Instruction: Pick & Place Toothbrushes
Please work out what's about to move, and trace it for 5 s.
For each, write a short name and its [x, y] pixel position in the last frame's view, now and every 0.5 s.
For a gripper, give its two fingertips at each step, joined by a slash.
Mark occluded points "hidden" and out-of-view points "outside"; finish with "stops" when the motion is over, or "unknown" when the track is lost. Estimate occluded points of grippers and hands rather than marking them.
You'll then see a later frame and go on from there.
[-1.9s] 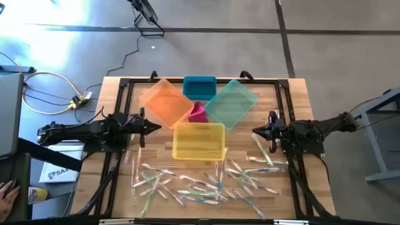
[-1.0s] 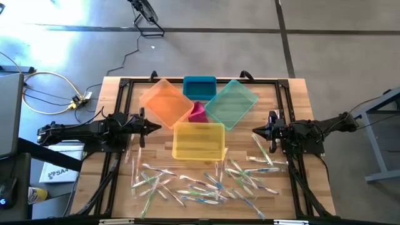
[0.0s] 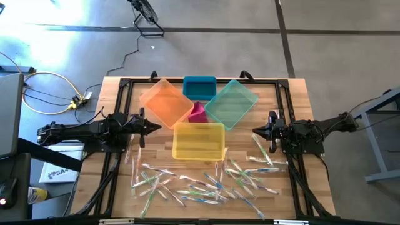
robot's right gripper: [253, 130]/[253, 130] [253, 130]/[253, 130] [253, 130]/[253, 130] [253, 130]/[253, 130] [253, 130]/[253, 130] [253, 130]/[253, 130] [253, 130]/[253, 130] [253, 130]/[253, 130] [253, 130]/[253, 130] [255, 126]/[255, 126] [257, 123]/[257, 123]

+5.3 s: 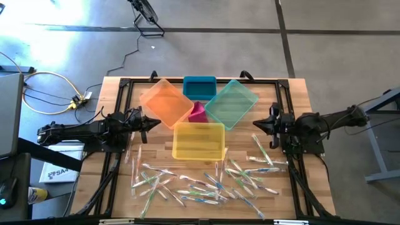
robot's right gripper: [253, 122]/[253, 122] [243, 119]/[243, 119] [255, 126]/[256, 126] [252, 134]/[252, 134] [249, 135]/[251, 133] [255, 142]/[260, 139] [261, 146]/[265, 144] [261, 150]/[266, 147] stops

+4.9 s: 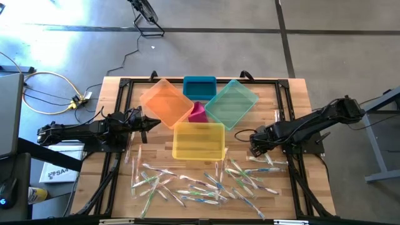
wrapped green toothbrush: [262, 150] [262, 150] [259, 150] [256, 150] [252, 143] [247, 126] [240, 111] [235, 104] [232, 105] stops
robot's right gripper: [262, 149]/[264, 148] [262, 149]/[263, 149] [258, 148]/[258, 148] [256, 150]/[256, 150] [253, 143]/[253, 143] [245, 122]/[245, 121] [239, 104]/[239, 104] [230, 98]/[230, 98] [229, 105]/[229, 104] [231, 104]/[231, 104] [231, 107]/[231, 107]

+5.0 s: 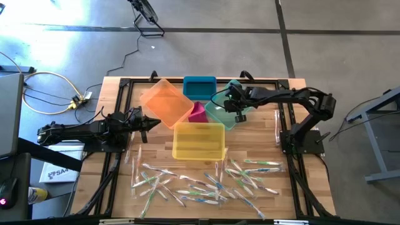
robot's right gripper: [231, 107]/[231, 107] [230, 107]/[230, 107] [230, 108]/[230, 105] [229, 103]/[229, 103] [234, 104]/[234, 104] [241, 116]/[241, 116] [236, 116]/[236, 116] [266, 116]/[266, 116] [268, 115]/[268, 115] [271, 116]/[271, 116] [276, 120]/[277, 120]

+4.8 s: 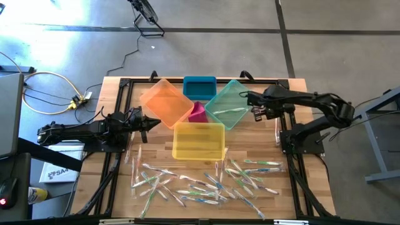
wrapped pink toothbrush: [277, 128] [277, 128] [277, 128] [277, 128] [277, 128] [277, 128] [277, 128] [277, 128] [276, 128] [268, 121] [254, 113]
robot's right gripper: [276, 117]/[276, 117] [276, 121]/[276, 120] [279, 117]/[279, 117] [278, 120]/[278, 119] [277, 119]/[280, 118] [276, 116]/[281, 116] [276, 121]/[282, 121] [276, 122]/[278, 122] [275, 122]/[275, 122] [266, 118]/[267, 118] [251, 108]/[252, 108]

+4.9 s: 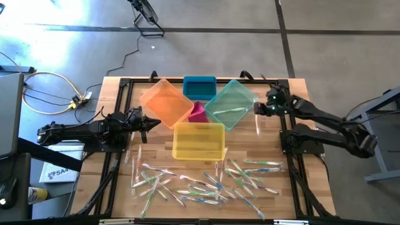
wrapped pink toothbrush: [256, 115] [244, 104] [241, 99] [235, 100] [231, 101] [231, 102] [232, 103] [229, 110] [227, 108] [217, 117] [206, 126]
robot's right gripper: [255, 110]/[255, 110] [244, 97]/[244, 97] [242, 94]/[242, 93] [234, 96]/[235, 95] [228, 96]/[228, 95] [224, 103]/[225, 102] [227, 105]/[227, 105] [226, 109]/[226, 109] [221, 104]/[221, 104] [202, 117]/[202, 117] [197, 127]/[197, 127]

